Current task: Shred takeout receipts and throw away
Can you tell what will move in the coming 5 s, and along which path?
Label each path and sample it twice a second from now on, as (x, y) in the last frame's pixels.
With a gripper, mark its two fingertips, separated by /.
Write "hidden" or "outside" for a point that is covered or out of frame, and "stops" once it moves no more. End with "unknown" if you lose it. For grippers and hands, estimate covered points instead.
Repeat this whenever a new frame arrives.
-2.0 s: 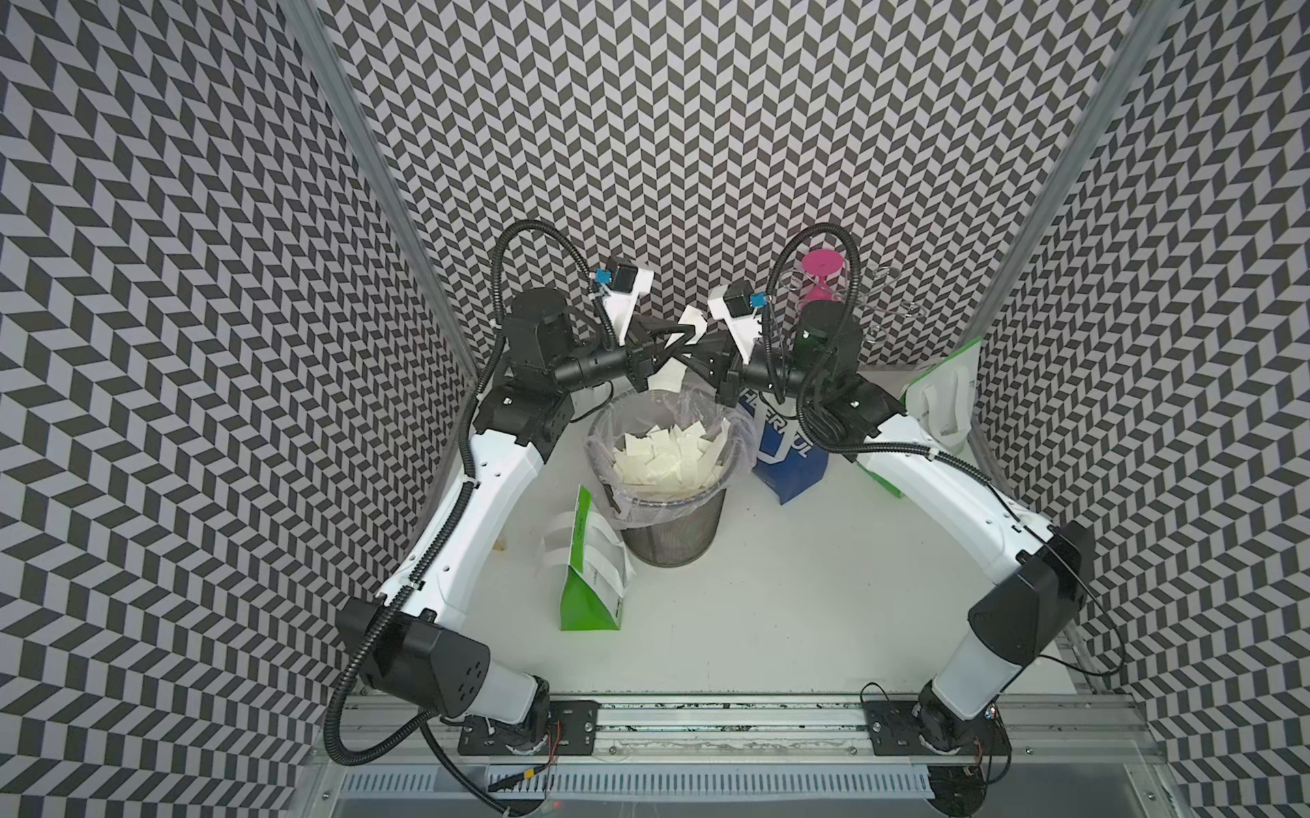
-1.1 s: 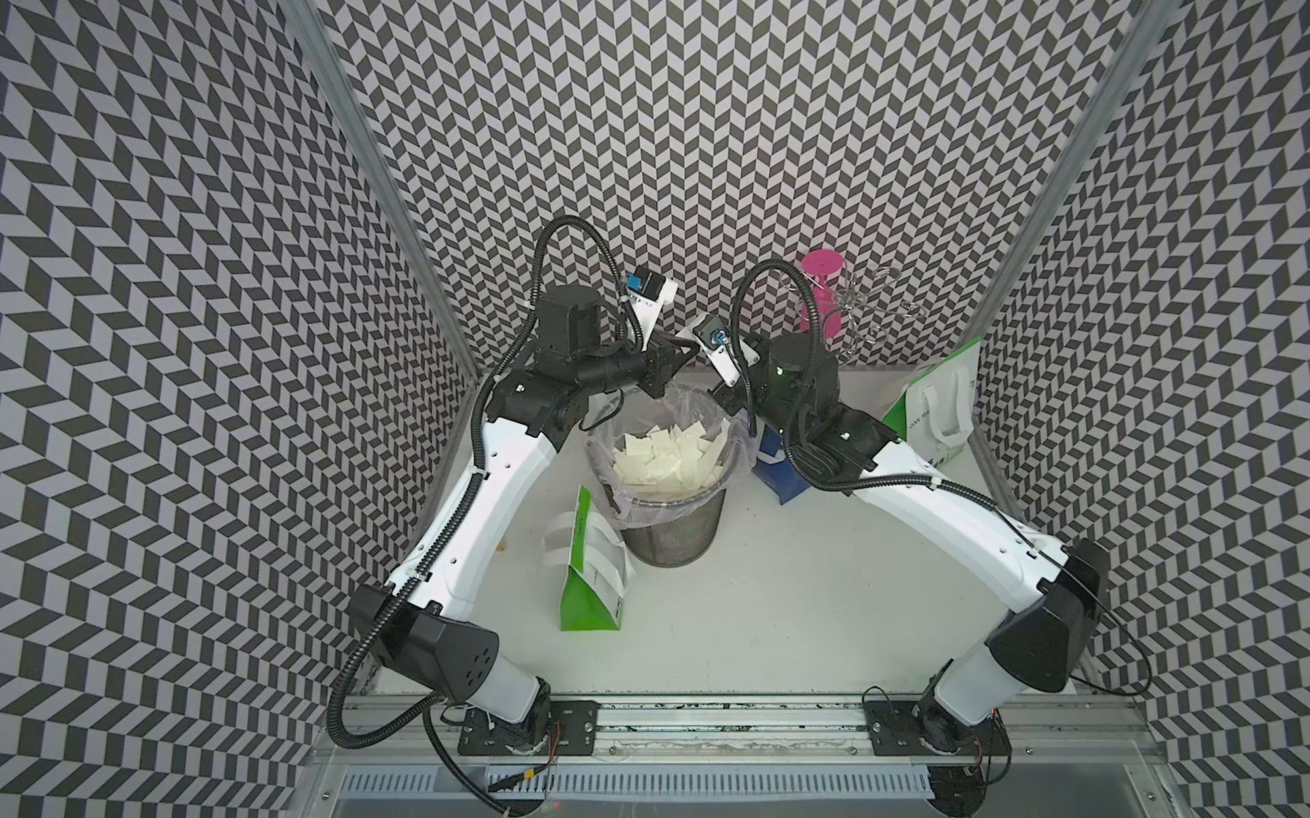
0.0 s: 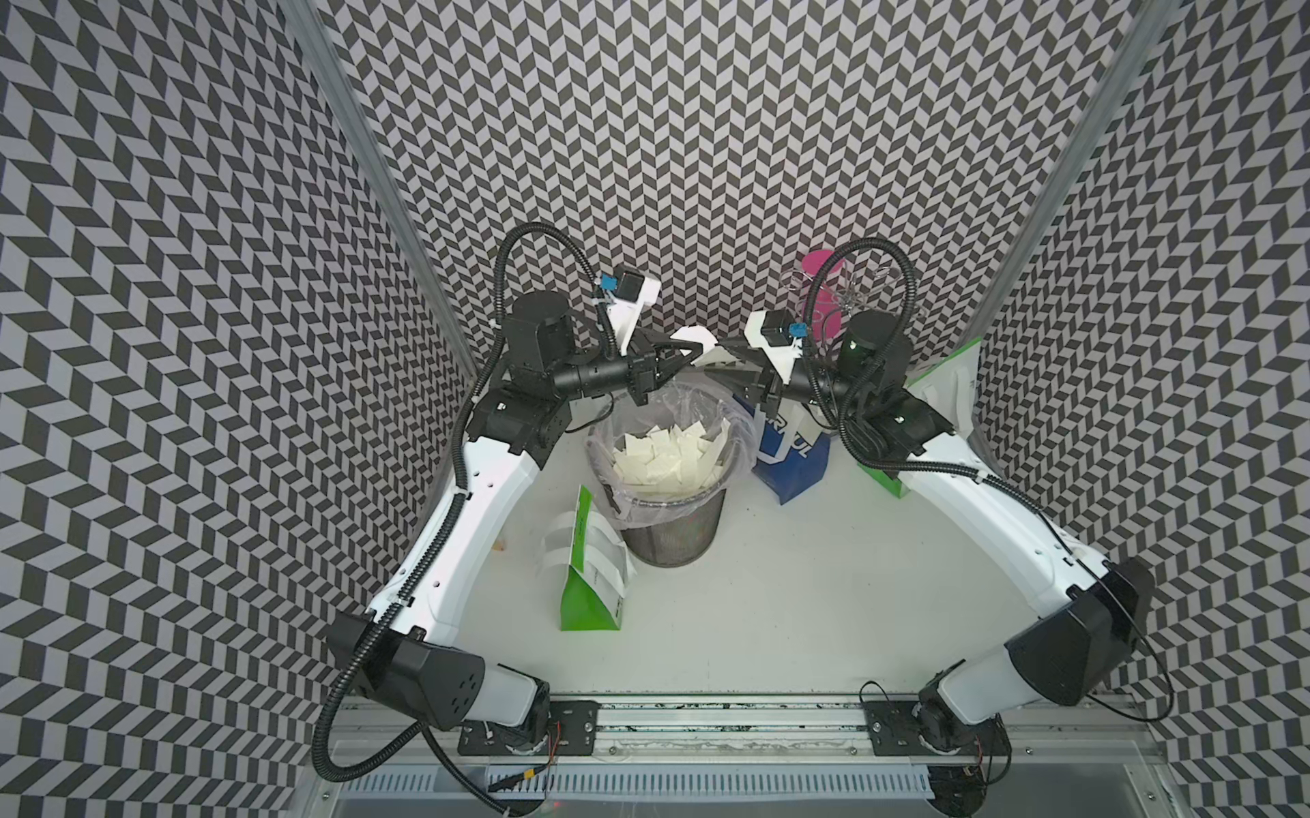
small white paper receipt: (704, 350) (704, 358) (694, 360) (722, 357) (750, 355) (737, 378) (724, 390) (719, 389) (716, 391) stops
robot's left gripper: (701, 347)/(702, 348) (702, 350)/(703, 351) (692, 344)/(693, 345) (690, 346)/(692, 346) (675, 344)/(676, 344) (690, 397)/(694, 399) (673, 379)/(693, 405) (706, 375)/(714, 399) (715, 386)/(715, 387) stops
robot's right gripper: (705, 371)/(713, 345) (700, 359)/(703, 349) (688, 353)/(690, 350) (701, 367)/(703, 364) (738, 352)/(740, 349) (734, 358)/(735, 355) (721, 365)/(722, 363) (721, 357)/(721, 356) (723, 364)/(724, 359) (712, 380)/(716, 354) (706, 382)/(708, 373)

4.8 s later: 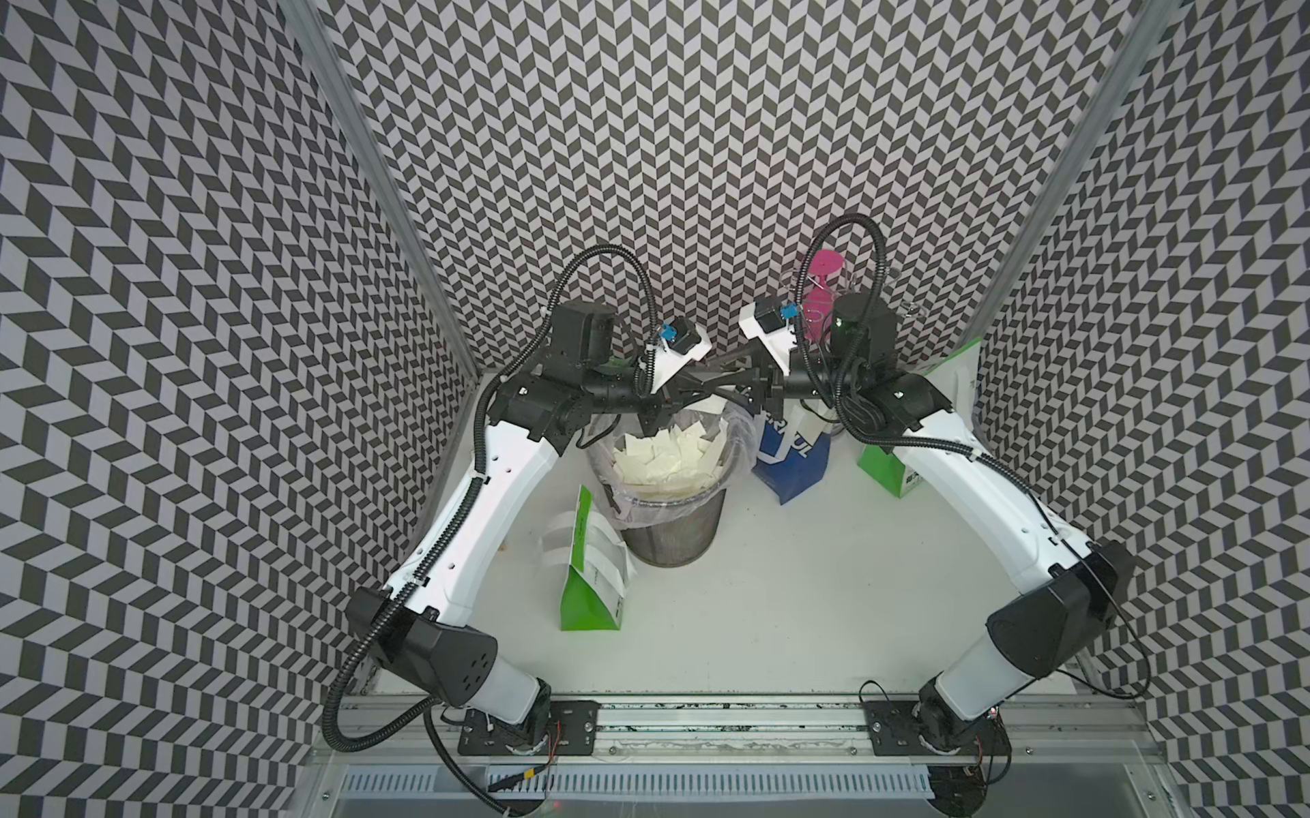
small white paper receipt: (710, 397) (707, 392) (705, 391) (710, 405) (707, 421) (698, 436) (686, 452) (686, 452) hidden hidden hidden
long white paper receipt: (948, 403) (948, 403) (948, 403) (948, 403) (948, 403) (948, 403) hidden (948, 403) (947, 403) (935, 407) (891, 423)
green and white takeout bag: (921, 425) (921, 425) (921, 425) (921, 425) (921, 425) (921, 425) (921, 425) (921, 425) (921, 425) (916, 427) (892, 437)
robot's left gripper: (711, 391)/(711, 392) (708, 386)/(709, 387) (705, 370)/(706, 371) (718, 387)/(719, 389) (657, 344)/(658, 346) (667, 425)/(683, 443) (650, 384)/(689, 415) (740, 387)/(776, 418) (768, 399)/(805, 429) stops
robot's right gripper: (705, 385)/(708, 366) (706, 379)/(706, 377) (704, 360)/(706, 358) (698, 356)/(700, 355) (705, 397)/(707, 395) (685, 409)/(695, 391) (750, 363)/(776, 342) (907, 346)/(963, 358) (903, 355)/(942, 378) (918, 368)/(927, 373) (922, 406)/(925, 407)

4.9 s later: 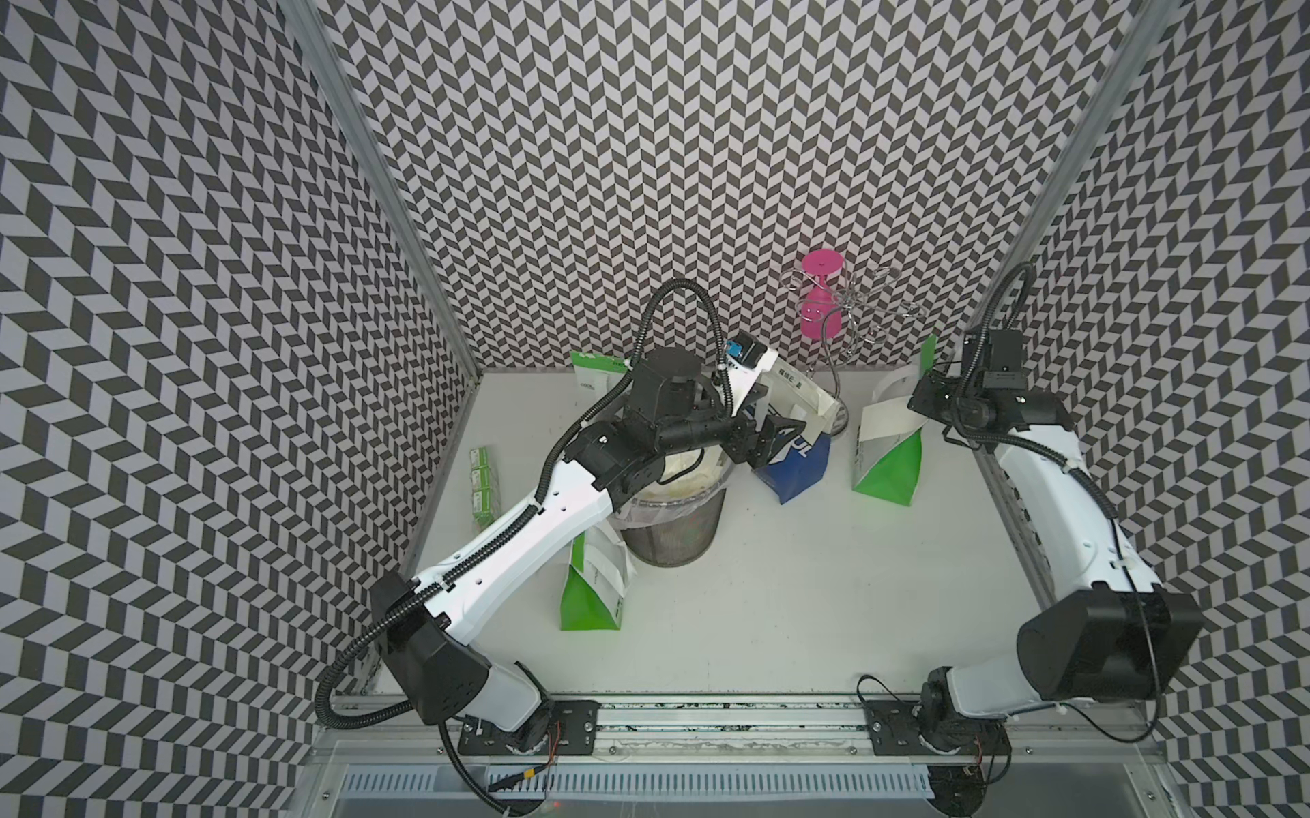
long white paper receipt: (893, 417) (886, 444) (879, 472) (874, 488) (868, 501) (869, 510) (869, 512) (863, 513) (858, 512) (856, 511) (860, 500)
green and white takeout bag: (894, 431) (884, 457) (874, 483) (869, 495) stops
robot's left gripper: (768, 392)/(804, 425) (799, 417)/(817, 464) (856, 452)/(861, 500) (873, 462)/(877, 504) (878, 479)/(879, 507) (879, 494)/(879, 496) (874, 495)/(874, 496) (863, 495)/(863, 497) (869, 502)/(869, 504) (878, 499)/(878, 506) (885, 494)/(885, 495)
robot's right gripper: (923, 395)/(926, 396) (913, 434)/(916, 435) (902, 454)/(904, 455) (889, 462)/(893, 463) (881, 462)/(889, 463) (876, 458)/(890, 460) (876, 458)/(890, 460) (878, 456)/(884, 457) (876, 455)/(878, 455) (874, 455)/(876, 455) (889, 452)/(891, 453)

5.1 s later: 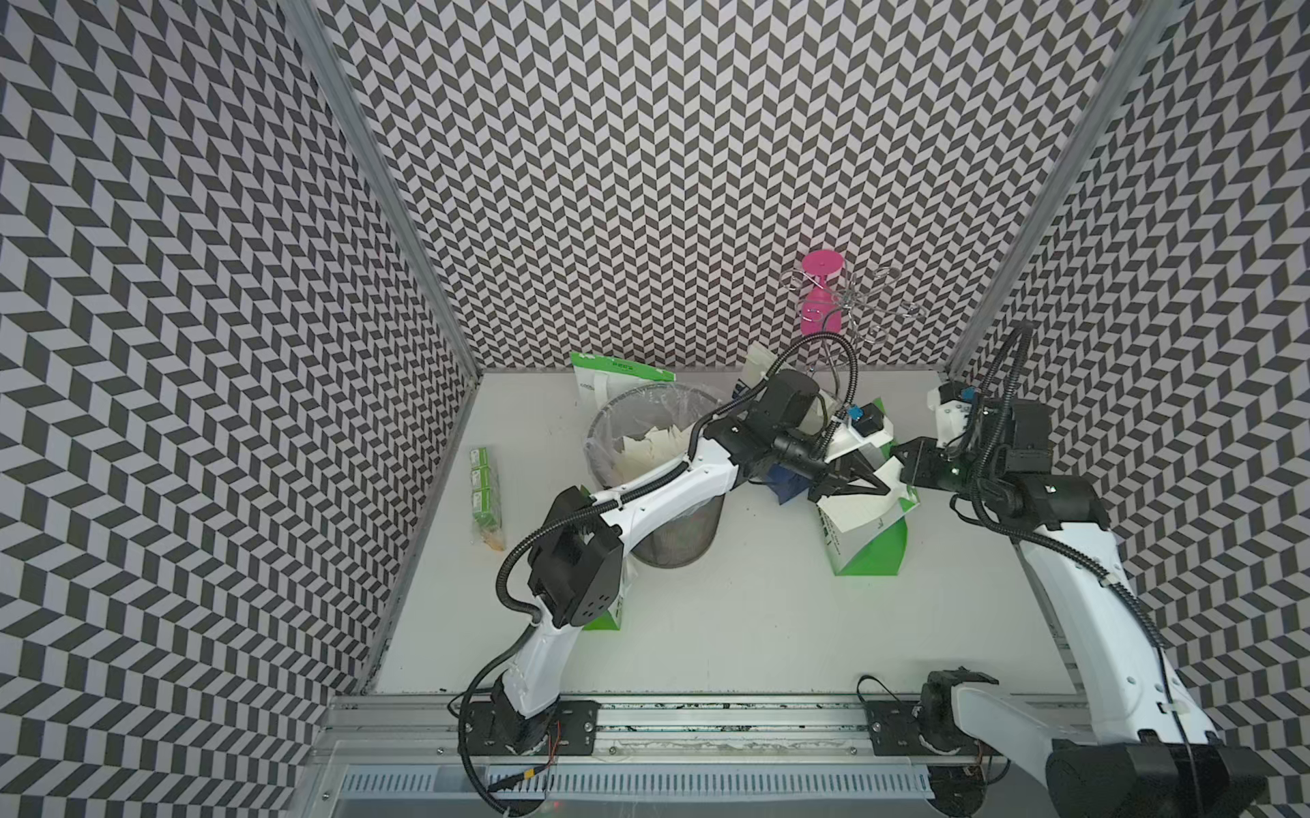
long white paper receipt: (862, 497) (863, 465) (832, 428) (794, 400) (759, 387) (726, 383) (717, 382) (718, 378) (710, 391) stops
green and white takeout bag: (866, 503) (882, 490) (884, 459) (880, 436) stops
robot's left gripper: (888, 487)/(888, 489) (889, 457)/(889, 459) (851, 412)/(852, 414) (816, 389)/(816, 390) (772, 366)/(773, 367) (737, 371)/(737, 372) (731, 369)/(731, 370) (721, 361)/(728, 375) (726, 358)/(729, 365) (728, 362)/(728, 363) (706, 351)/(706, 352)
robot's right gripper: (893, 452)/(895, 452) (916, 445)/(918, 446) (919, 397)/(921, 397) (900, 367)/(929, 370) (854, 338)/(885, 316) (752, 376)/(756, 353) (734, 364)/(734, 362) (733, 360)/(733, 357) (719, 375)/(719, 373) (716, 375)/(716, 372) (711, 360)/(712, 358)

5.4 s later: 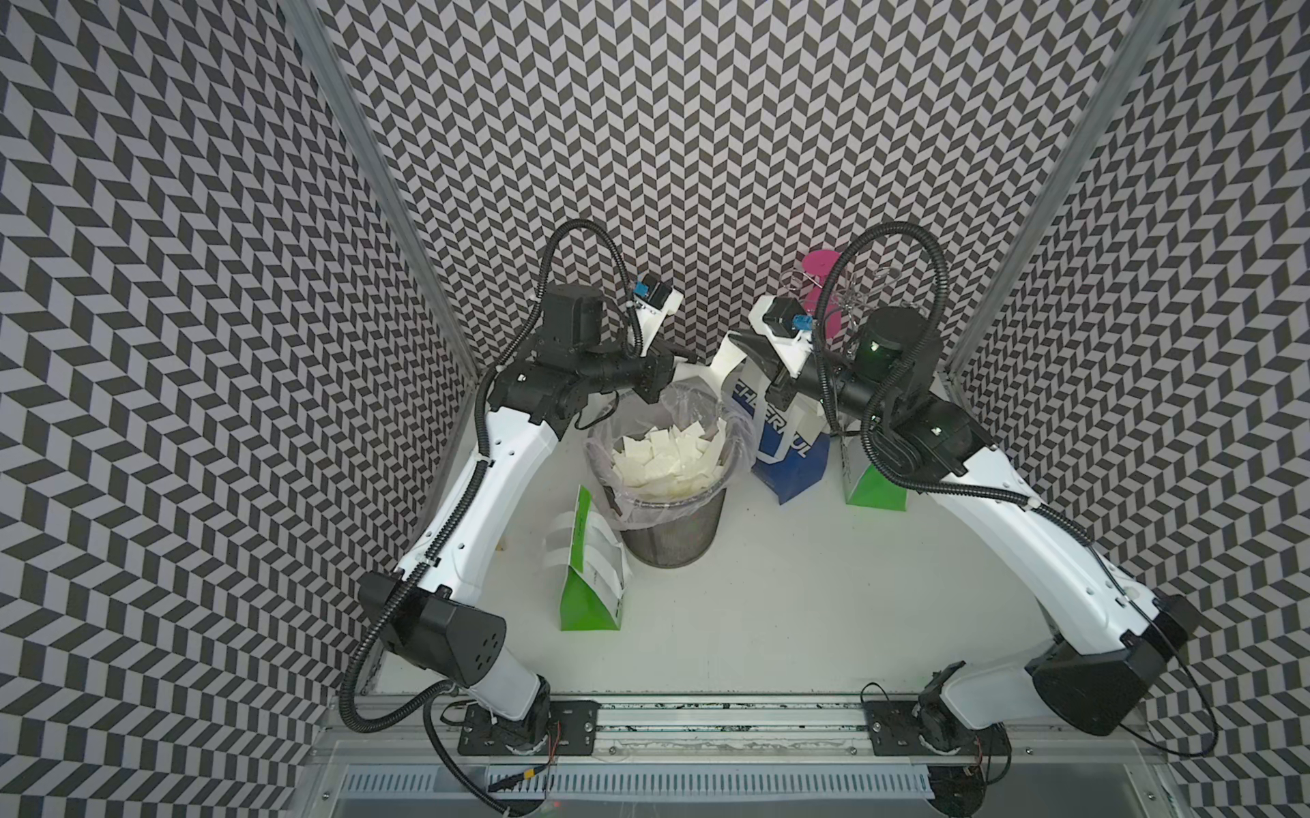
long white paper receipt: (706, 374) (663, 417) (662, 407) (667, 397) (674, 388) (688, 364) (659, 387) (673, 374) (700, 387) (708, 364) (704, 366)
robot's left gripper: (694, 357)/(695, 357) (656, 358)/(657, 359) (668, 346)/(669, 346) (682, 345)/(683, 346) (680, 348)/(680, 349) (672, 349)/(673, 350) (655, 370)/(656, 371) (665, 355)/(666, 355) (661, 370)/(677, 382) (599, 350)/(637, 370) (597, 359)/(634, 380)
robot's right gripper: (732, 334)/(734, 332) (825, 278)/(828, 276) (687, 384)/(696, 367) (663, 396)/(666, 377) (665, 368)/(666, 367) (698, 357)/(699, 356) (748, 323)/(751, 320) (697, 363)/(698, 361) (683, 367)/(685, 365) (673, 368)/(694, 345) (657, 392)/(671, 364)

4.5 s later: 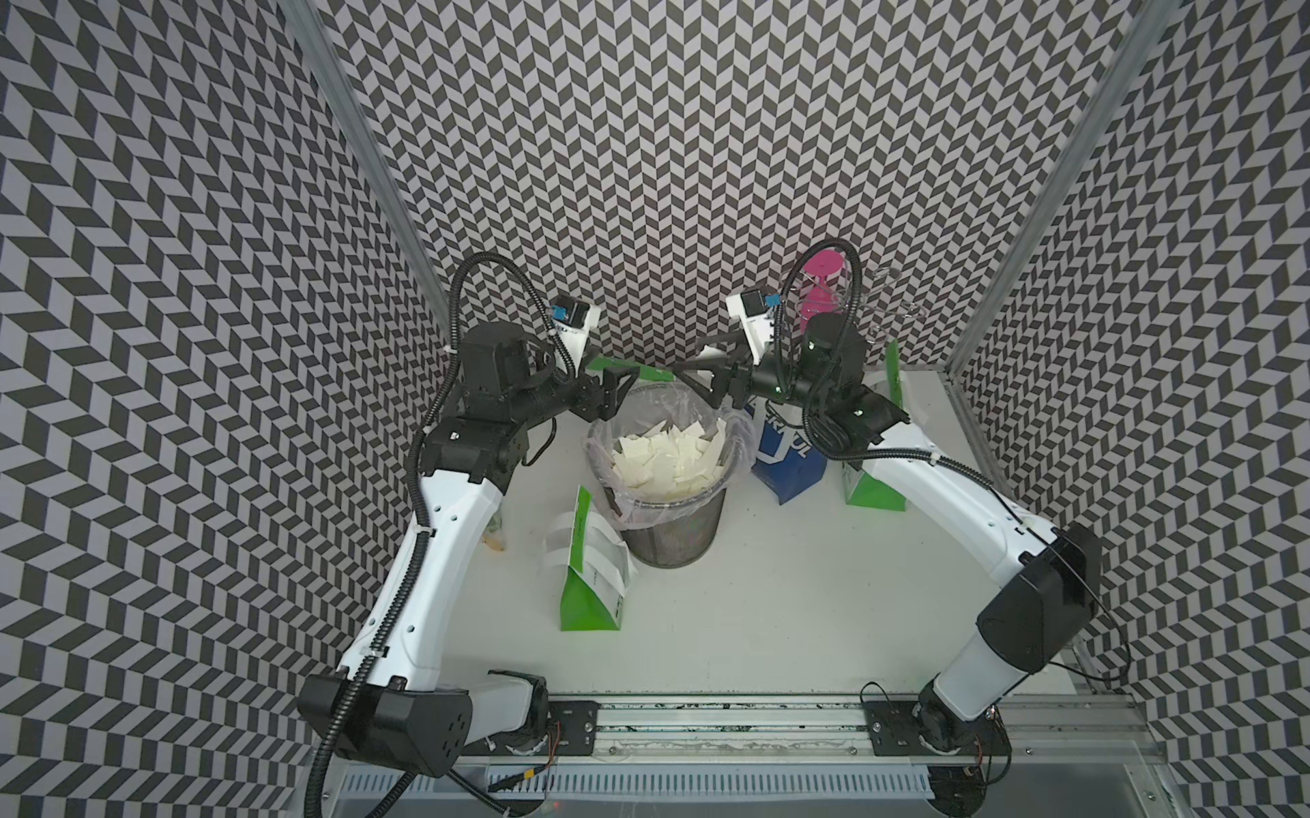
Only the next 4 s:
long white paper receipt: (708, 364) (704, 366) (700, 368) (698, 368) (693, 373) (682, 404) (674, 448) stops
robot's left gripper: (599, 350)/(637, 370) (597, 359)/(634, 380) (669, 394)/(689, 426) (689, 378)/(699, 394) (696, 380)/(697, 381) (669, 397)/(680, 408) (580, 348)/(618, 365) (463, 392)/(522, 388) (481, 440)/(534, 432)
robot's right gripper: (673, 368)/(694, 345) (657, 392)/(671, 364) (660, 373)/(670, 351) (661, 371)/(669, 352) (663, 369)/(676, 351) (731, 342)/(754, 326) (844, 332)/(889, 322) (979, 374)/(1036, 403) (954, 459)/(1007, 487)

